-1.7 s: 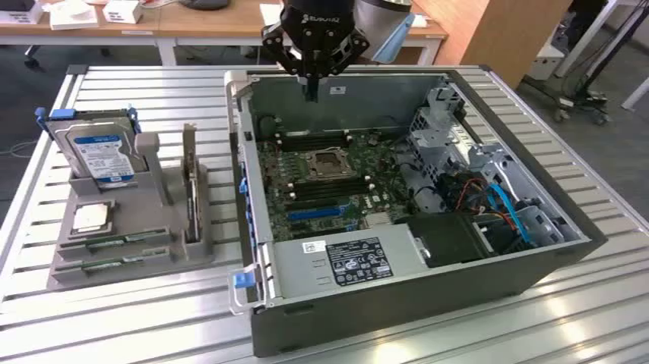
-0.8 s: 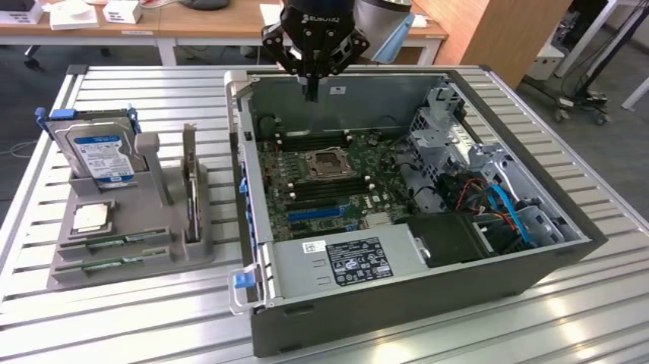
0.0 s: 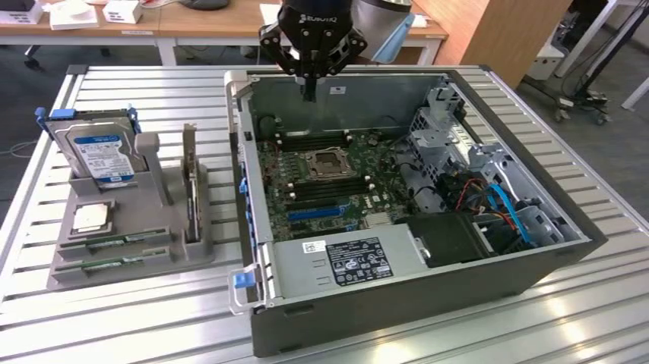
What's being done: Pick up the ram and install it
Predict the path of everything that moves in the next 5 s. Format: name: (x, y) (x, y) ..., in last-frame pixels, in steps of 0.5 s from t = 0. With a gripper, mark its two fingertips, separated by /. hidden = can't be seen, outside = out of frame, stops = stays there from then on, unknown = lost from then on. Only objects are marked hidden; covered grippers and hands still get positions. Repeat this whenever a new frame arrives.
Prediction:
gripper: (307, 97)/(307, 97) (299, 97)/(299, 97) (290, 98)/(290, 98) (280, 98)/(279, 98) (267, 99)/(267, 99) (255, 100)/(255, 100) (242, 100)/(242, 100) (230, 101)/(230, 101) (217, 102)/(217, 102) (204, 103)/(204, 103) (191, 104)/(191, 104)

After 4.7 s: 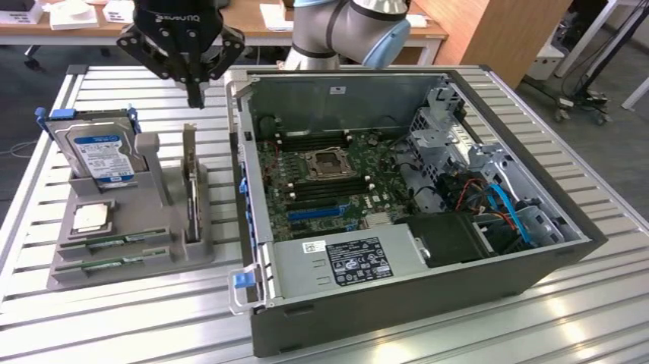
gripper: (199, 103)/(199, 103) (185, 104)/(185, 104) (172, 105)/(172, 105) (159, 106)/(158, 106) (146, 106)/(146, 106) (135, 107)/(135, 107) (124, 108)/(124, 108) (115, 108)/(114, 108) (106, 109)/(105, 109) (97, 110)/(97, 110) (95, 110)/(94, 110)

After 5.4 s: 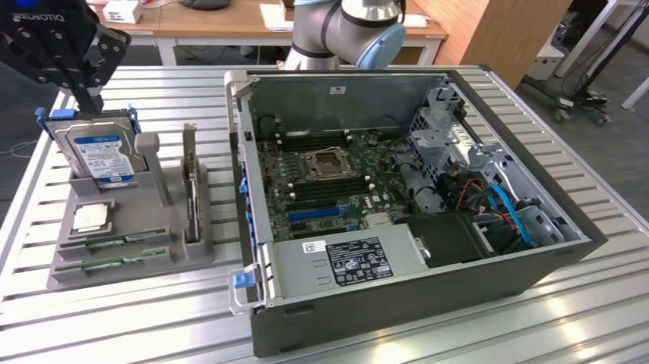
gripper: (94, 110)/(94, 110) (93, 113)/(93, 113) (92, 118)/(92, 118) (90, 123)/(90, 123) stops

